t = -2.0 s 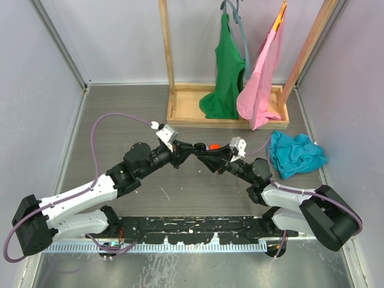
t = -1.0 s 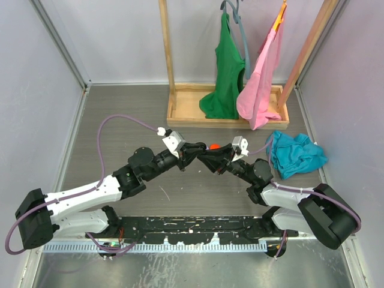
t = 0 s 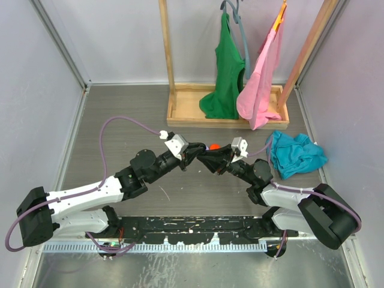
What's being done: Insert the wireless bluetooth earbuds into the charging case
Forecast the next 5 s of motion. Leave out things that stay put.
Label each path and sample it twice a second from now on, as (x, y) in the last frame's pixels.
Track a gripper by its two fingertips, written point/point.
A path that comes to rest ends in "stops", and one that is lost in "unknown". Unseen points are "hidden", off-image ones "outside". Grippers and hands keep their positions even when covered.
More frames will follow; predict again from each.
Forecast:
robot's left gripper: (200, 144)/(202, 147) (201, 146)/(203, 148) (200, 147)/(203, 150) (200, 150)/(204, 156) (193, 145)/(203, 156) (182, 140)/(195, 150) (180, 140)/(193, 149) (186, 144)/(198, 155) (188, 141)/(202, 152) (175, 144)/(186, 153) (185, 149)/(188, 157)

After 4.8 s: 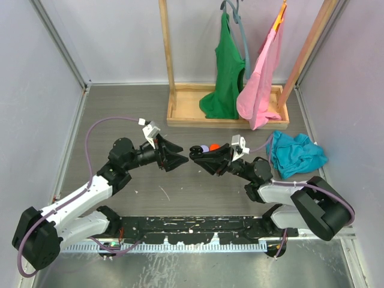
black charging case: (196, 151) (194, 150) (194, 149) (193, 148) (192, 151) (191, 153) (190, 156) (190, 157) (190, 156) (189, 155) (182, 159)
robot's left gripper: (183, 149)/(188, 158) (187, 149)/(190, 156) (189, 150)/(191, 155) (192, 150)/(193, 155) (190, 152)/(191, 156) (188, 154)/(189, 158) (187, 158)/(188, 162) (186, 156)/(188, 163) (188, 155)/(189, 163) (189, 159)/(189, 162) (181, 161)/(182, 165)
robot's right gripper: (195, 159)/(196, 154) (193, 158)/(195, 154) (193, 157)/(194, 152) (192, 156)/(193, 152) (192, 160)/(193, 153) (191, 166)/(192, 154) (191, 165)/(191, 159) (191, 165)/(190, 160) (191, 164)/(191, 159) (191, 163)/(190, 158) (193, 164)/(196, 153)

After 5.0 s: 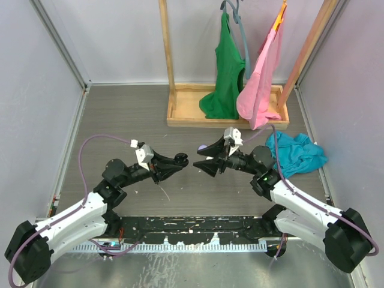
black charging case: (181, 159) (178, 158) (176, 158) (174, 158) (173, 157) (171, 156) (168, 154) stops
robot's left gripper: (180, 161)/(181, 165) (175, 160)/(177, 163) (174, 160)/(176, 164) (173, 159)/(175, 163) (172, 159)/(174, 162) (168, 157)/(171, 161) stops
robot's right gripper: (194, 163)/(197, 151) (218, 152)/(229, 149) (237, 149)/(245, 149) (236, 151)/(240, 151) (227, 159)/(228, 159) (202, 174)/(203, 173) (197, 185)/(200, 181) (201, 186)/(208, 180) (208, 179)/(216, 172) (207, 169)/(219, 162) (205, 172)/(218, 165)

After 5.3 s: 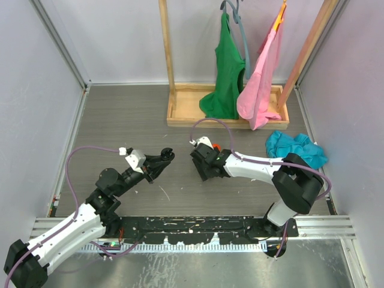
black charging case: (167, 154) (168, 154) (168, 154) (168, 154) (168, 155) (169, 156) (170, 157) (172, 160) stops
robot's left gripper: (166, 156)/(169, 159) (166, 156)/(169, 159) (166, 156)/(169, 159) (166, 156)/(169, 159) (166, 157)/(169, 160) (167, 157)/(169, 160) (167, 158)/(170, 161) (170, 162)/(173, 166) stops
robot's right gripper: (206, 174)/(219, 168) (209, 176)/(221, 170) (208, 174)/(215, 170) (207, 176)/(212, 174) (208, 176)/(211, 175) (204, 162)/(208, 160) (196, 152)/(199, 150) (178, 156)/(180, 153) (170, 161)/(172, 158) stops

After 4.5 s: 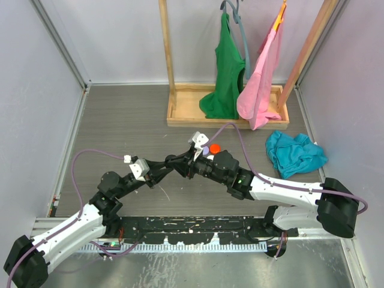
black charging case: (171, 161) (171, 160) (171, 161) (174, 165) (178, 169) (181, 168) (186, 165) (191, 162) (195, 161) stops
robot's left gripper: (170, 162)/(172, 166) (170, 162)/(172, 166) (170, 162)/(172, 166) (173, 167)/(175, 170) (177, 171)/(178, 175) (178, 171)/(179, 175) (180, 164)/(181, 168) (189, 160)/(192, 161) (197, 161)/(200, 159) (191, 160)/(204, 153) (155, 157)/(173, 152)
robot's right gripper: (169, 163)/(171, 159) (168, 164)/(170, 161) (169, 168)/(175, 159) (175, 160)/(183, 146) (175, 171)/(178, 156) (179, 180)/(179, 167) (189, 173)/(196, 158) (212, 159)/(230, 151) (221, 154)/(240, 148) (228, 153)/(249, 148) (243, 148)/(266, 147)

